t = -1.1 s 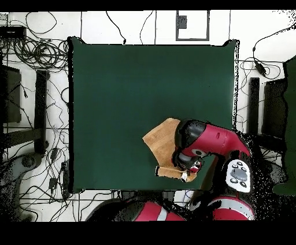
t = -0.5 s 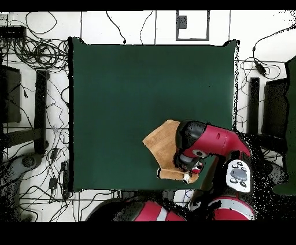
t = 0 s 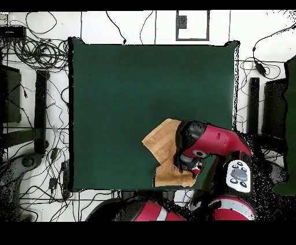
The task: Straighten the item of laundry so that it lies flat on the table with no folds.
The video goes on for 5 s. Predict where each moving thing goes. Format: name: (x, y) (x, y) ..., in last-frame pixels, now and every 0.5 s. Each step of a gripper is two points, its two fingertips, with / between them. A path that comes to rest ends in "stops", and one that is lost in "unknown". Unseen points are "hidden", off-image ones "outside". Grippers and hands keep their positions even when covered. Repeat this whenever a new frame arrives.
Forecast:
tan towel: (175, 150) (175, 150) (175, 150) (175, 150) (175, 150) (175, 150) (175, 150) (174, 150) (173, 149) (173, 149) (176, 133)
gripper: (184, 173)/(193, 177) (185, 173)/(194, 177) (184, 174)/(193, 178) (179, 175)/(190, 180) (185, 150)/(195, 155) (192, 116)/(201, 122) (185, 124)/(193, 129) (179, 128)/(186, 133) (176, 129)/(183, 133) (178, 123)/(186, 128) (186, 98)/(194, 100)

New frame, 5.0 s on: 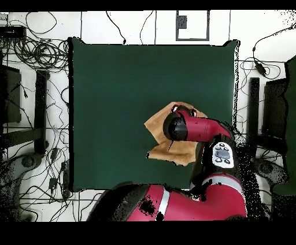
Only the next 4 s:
tan towel: (176, 133) (176, 132) (176, 132) (175, 135) (169, 143) (166, 145) (166, 145) (163, 146) (159, 153)
gripper: (186, 101)/(194, 104) (177, 84)/(186, 85) (173, 84)/(183, 85) (179, 109)/(187, 112) (170, 127)/(178, 129) (165, 127)/(173, 129) (164, 126)/(172, 129) (159, 127)/(167, 130) (150, 134)/(158, 137)

